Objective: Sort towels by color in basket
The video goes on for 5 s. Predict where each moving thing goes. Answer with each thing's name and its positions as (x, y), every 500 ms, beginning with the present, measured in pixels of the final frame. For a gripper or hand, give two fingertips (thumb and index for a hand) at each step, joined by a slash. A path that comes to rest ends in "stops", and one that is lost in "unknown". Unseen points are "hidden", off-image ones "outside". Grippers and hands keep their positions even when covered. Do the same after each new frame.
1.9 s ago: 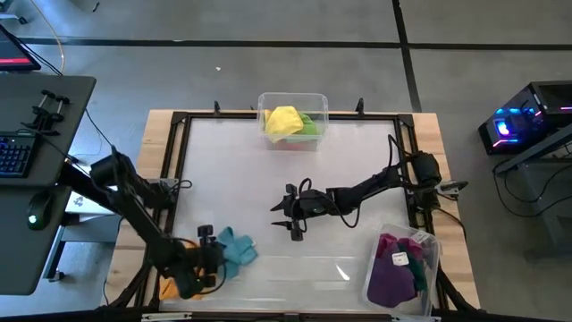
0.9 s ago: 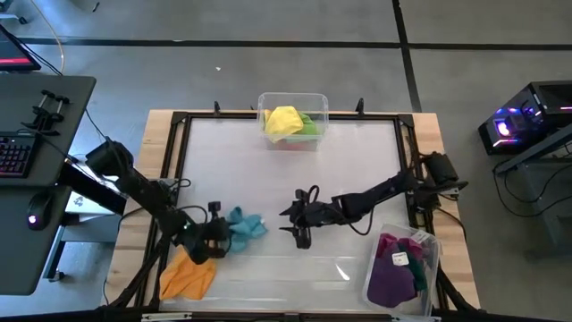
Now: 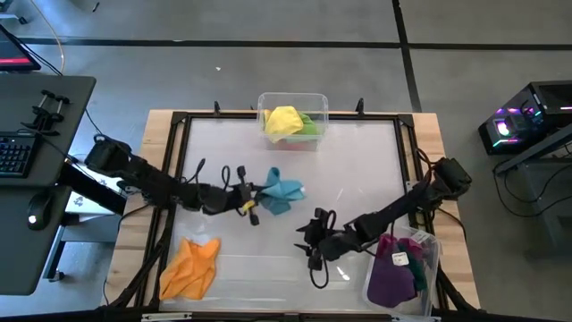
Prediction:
light blue towel: (281, 191) (296, 158) (295, 127) (294, 97) (298, 116) (295, 120) (294, 121) (293, 125) (289, 137) (287, 142) (285, 136)
clear bin of bright towels: (292, 121) (292, 121) (292, 121) (292, 121) (292, 121) (291, 122) (290, 122) (289, 126) (286, 137) (284, 142) (284, 136)
human hand: outside outside outside (245, 318)/(253, 304) (259, 307)/(264, 289) (258, 308)/(262, 288) (249, 316)/(254, 296) (243, 320)/(248, 301) outside outside outside
robot's left gripper: (275, 189)/(275, 189) (288, 155)/(288, 155) (277, 113)/(277, 113) (290, 93)/(290, 93) (294, 109)/(294, 110) (296, 104)/(296, 113) (290, 91)/(292, 102) (285, 119)/(287, 129) (274, 146)/(276, 156) (261, 167)/(262, 179) (240, 197)/(242, 210)
robot's right gripper: (294, 244)/(296, 231) (297, 239)/(301, 227) (296, 235)/(300, 223) (296, 233)/(300, 222) (297, 233)/(301, 221) (297, 233)/(301, 221) (297, 232)/(302, 220) (297, 225)/(302, 214) (296, 218)/(300, 207) (282, 209)/(285, 197) (277, 172)/(282, 162)

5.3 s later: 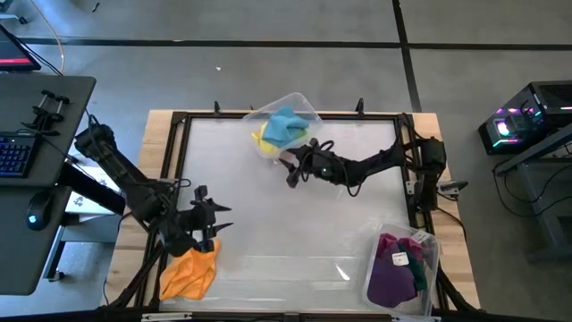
orange towel: (190, 270) (190, 270) (190, 270) (190, 270) (190, 270) (190, 270) (190, 270) (190, 270) (219, 251) (267, 227) (277, 225)
robot's left gripper: (231, 209)/(233, 222) (241, 192)/(245, 202) (264, 170)/(267, 180) (259, 147)/(265, 156) (252, 132)/(258, 140) (245, 145)/(250, 154) (231, 201)/(230, 212) (184, 253)/(185, 265) (194, 253)/(194, 256) (262, 220)/(262, 220) (284, 214)/(283, 216)
robot's right gripper: (280, 158)/(286, 149) (278, 174)/(281, 162) (289, 179)/(294, 167) (291, 183)/(296, 172) (292, 185)/(297, 174) (291, 196)/(296, 184) (280, 211)/(283, 199) (282, 215)/(283, 202) (287, 222)/(288, 209) (291, 231)/(291, 218) (289, 222)/(291, 209)

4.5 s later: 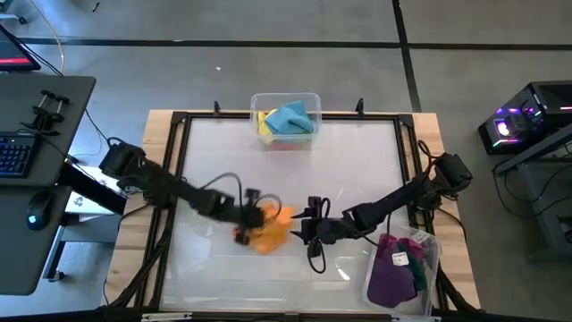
orange towel: (267, 227) (277, 225) (284, 224) (289, 224) (354, 241) (349, 202) (289, 111) (289, 115) stops
robot's left gripper: (262, 220)/(262, 220) (284, 214)/(283, 216) (288, 207)/(285, 215) (253, 184)/(254, 192) (247, 189)/(249, 198) (251, 191)/(253, 199) (254, 193)/(256, 202) stops
robot's right gripper: (291, 231)/(291, 218) (289, 222)/(291, 209) (286, 219)/(288, 210) (293, 218)/(294, 218) (360, 237)/(360, 236) (361, 201)/(361, 201) (301, 107)/(301, 107) (294, 104)/(294, 104) (293, 115)/(293, 115) (292, 117)/(296, 112) (288, 108)/(292, 103)

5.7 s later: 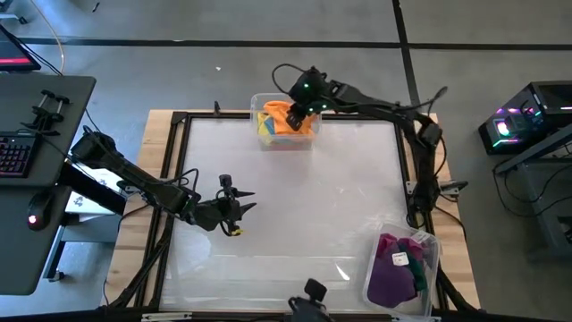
robot's right gripper: (287, 114)/(289, 110) (307, 198)/(308, 191) (356, 276)/(359, 268) (384, 276)/(389, 268) (359, 280)/(362, 272) (367, 279)/(370, 271) (336, 255)/(337, 248) (328, 189)/(328, 186) (349, 185)/(349, 183) (357, 195)/(356, 193) (368, 192)/(367, 190)

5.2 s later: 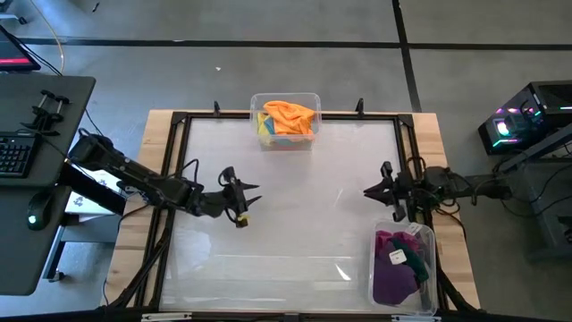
robot's left gripper: (259, 186)/(262, 195) (250, 166)/(253, 174) (228, 155)/(229, 163) (227, 164)/(228, 172) (224, 168)/(225, 176) (225, 174)/(226, 182) (226, 181)/(226, 181) stops

